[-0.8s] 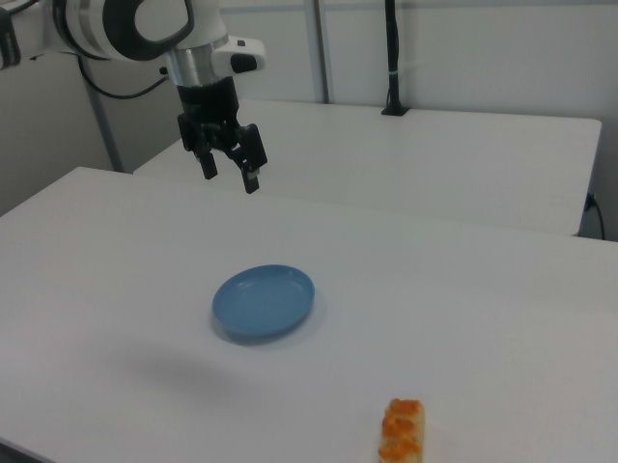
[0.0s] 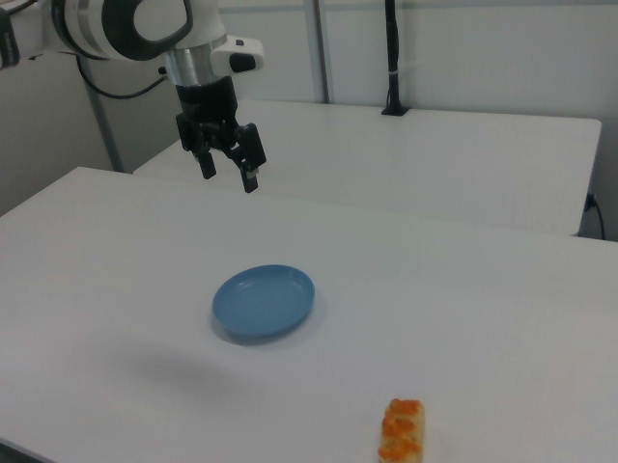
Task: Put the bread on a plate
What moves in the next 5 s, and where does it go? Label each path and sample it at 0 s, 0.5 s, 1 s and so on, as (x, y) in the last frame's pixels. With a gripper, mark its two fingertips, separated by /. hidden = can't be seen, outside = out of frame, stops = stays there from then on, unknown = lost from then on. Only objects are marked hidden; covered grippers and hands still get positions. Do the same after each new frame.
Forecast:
bread with orange topping: (402, 436) (402, 436) (402, 436) (402, 436) (402, 436) (402, 436) (402, 436) (401, 436) (401, 436) (401, 436) (376, 392)
gripper: (251, 190)/(212, 178) (251, 190)/(211, 178) (251, 190)/(211, 179) (249, 194)/(208, 184) (249, 218)/(198, 210) (296, 287)/(240, 274) (344, 349)/(284, 338) (393, 384)/(335, 376) (427, 424)/(367, 412) (430, 446)/(375, 434) (419, 445)/(391, 438)

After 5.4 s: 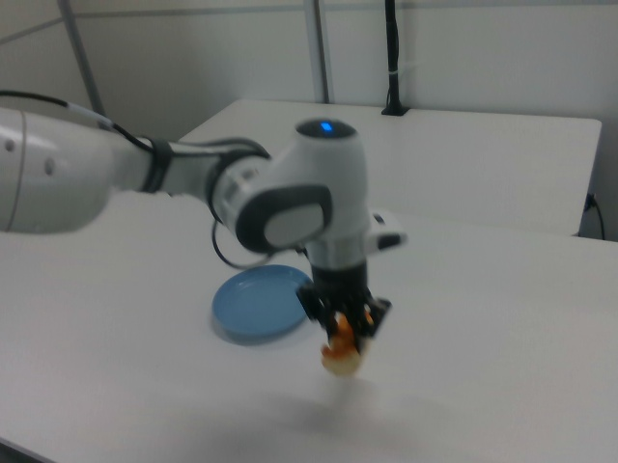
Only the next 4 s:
bread with orange topping: (349, 342) (318, 320) (288, 297) (265, 281) (272, 292) (265, 293) stops
gripper: (362, 352)/(337, 345) (296, 264)/(278, 257) (257, 265)/(242, 258) (271, 285)/(257, 279) (276, 298)/(263, 292) (274, 295)/(252, 285) (276, 283)/(246, 271) (260, 204)/(229, 194) (271, 176)/(229, 167)

